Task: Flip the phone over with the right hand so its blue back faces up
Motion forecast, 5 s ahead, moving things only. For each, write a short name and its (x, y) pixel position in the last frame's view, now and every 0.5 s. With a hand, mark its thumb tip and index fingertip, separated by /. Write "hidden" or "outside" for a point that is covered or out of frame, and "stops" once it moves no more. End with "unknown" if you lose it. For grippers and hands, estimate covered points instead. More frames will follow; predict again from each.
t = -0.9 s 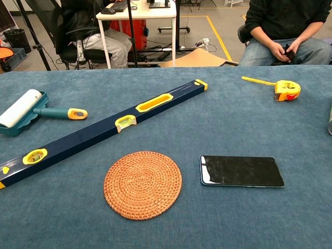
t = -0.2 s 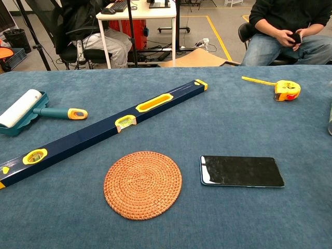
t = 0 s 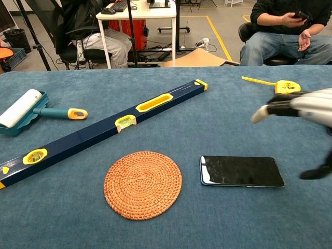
smartphone with light blue back: (241, 171) (241, 171) (241, 171) (240, 170) (240, 168) (232, 154) (218, 122) (211, 92) (219, 101) (231, 123) (247, 136)
right five-fingered robot hand: (301, 176)/(253, 121) (261, 180)/(218, 142) (242, 189)/(204, 153) (240, 190)/(201, 155) (239, 190)/(200, 156) (228, 172)/(196, 136) (212, 132)/(193, 91) (206, 90)/(207, 55) (216, 91)/(221, 75) (229, 109)/(232, 105) (257, 102)/(262, 87)

